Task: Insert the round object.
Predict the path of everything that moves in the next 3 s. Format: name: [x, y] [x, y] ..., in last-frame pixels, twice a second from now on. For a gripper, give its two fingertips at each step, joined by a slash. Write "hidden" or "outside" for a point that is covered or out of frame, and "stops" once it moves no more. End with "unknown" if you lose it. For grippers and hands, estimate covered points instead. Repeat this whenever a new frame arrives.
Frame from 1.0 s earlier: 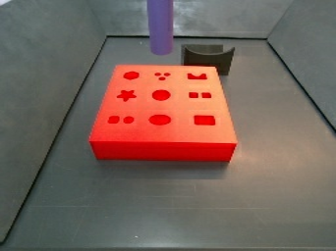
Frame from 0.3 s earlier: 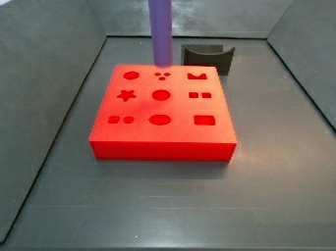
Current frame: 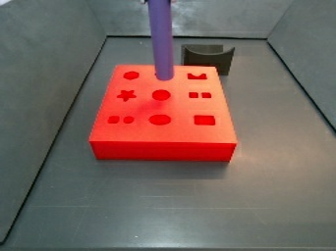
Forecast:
purple cylinder: [162, 29] [153, 46] [154, 54] [158, 54] [157, 58] [152, 69] [154, 78]
red block with shaped holes: [163, 109] [163, 109] [163, 109] [163, 109] [160, 109] [155, 108] [155, 108]
robot gripper: [144, 3]/[173, 3] [136, 23]/[164, 25] [140, 33]/[166, 35] [144, 33]/[170, 34] [143, 37]/[169, 38] [139, 49]/[163, 51] [142, 59]/[165, 61]

